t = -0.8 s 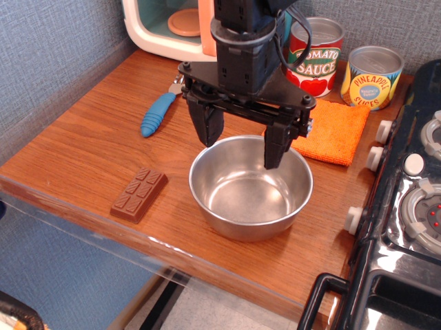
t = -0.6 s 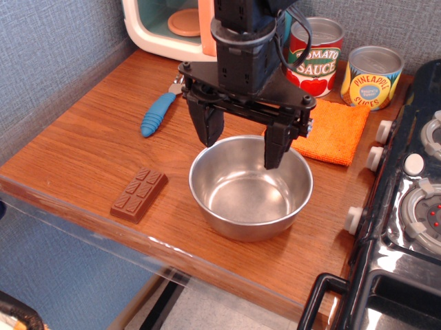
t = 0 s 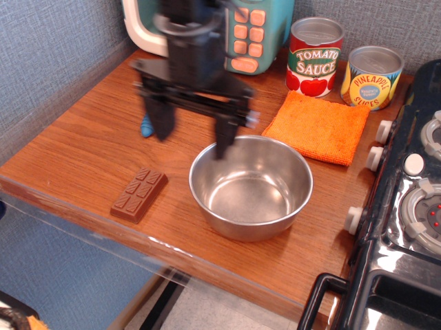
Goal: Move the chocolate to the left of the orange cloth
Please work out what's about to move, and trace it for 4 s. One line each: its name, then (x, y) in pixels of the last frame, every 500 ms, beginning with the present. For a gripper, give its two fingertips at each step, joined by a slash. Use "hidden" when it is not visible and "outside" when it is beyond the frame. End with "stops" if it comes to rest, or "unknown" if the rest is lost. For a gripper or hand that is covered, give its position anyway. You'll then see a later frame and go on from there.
brown chocolate bar: (139, 195) (139, 195) (139, 195) (139, 195) (125, 187) (132, 168) (169, 147) (250, 122) (249, 123)
black robot gripper: (162, 140)/(220, 159) (90, 147)/(141, 166) (94, 183)/(145, 202) (95, 199)/(144, 217) (95, 198)/(134, 211) (107, 181)/(141, 192) (138, 156)/(163, 164) (200, 121)/(210, 124) (209, 112)/(216, 114)

